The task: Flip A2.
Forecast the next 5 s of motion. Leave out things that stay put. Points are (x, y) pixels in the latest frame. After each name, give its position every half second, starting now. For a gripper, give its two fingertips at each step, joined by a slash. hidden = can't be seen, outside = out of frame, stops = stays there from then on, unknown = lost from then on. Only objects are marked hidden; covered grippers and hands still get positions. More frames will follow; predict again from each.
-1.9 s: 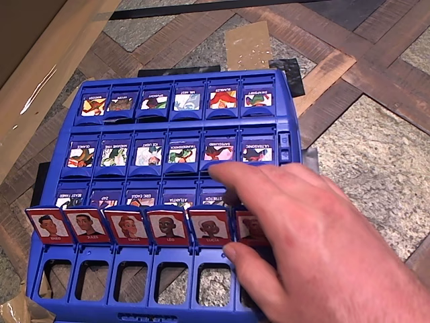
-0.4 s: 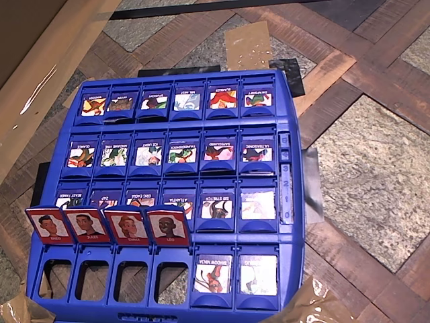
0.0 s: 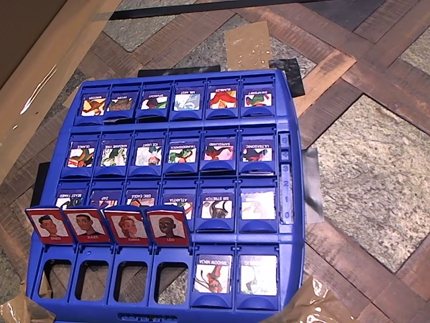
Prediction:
red robot gripper: outside outside outside outside outside outside outside outside outside (100, 118)/(57, 0) (109, 200)/(85, 12)

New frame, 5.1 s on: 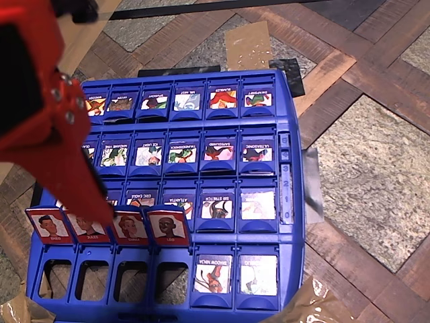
Emma character flip tile: (127, 227) (127, 227) (127, 227) (127, 227) (126, 229) (129, 253) (132, 277) stops
red robot gripper: (111, 221)/(92, 15) (115, 186)/(110, 53) (118, 151)/(128, 91) (120, 195)/(132, 157) (124, 213)/(135, 184) (117, 188)/(129, 153) (110, 164)/(122, 121) (78, 187)/(86, 146) (45, 211)/(49, 171) outside outside

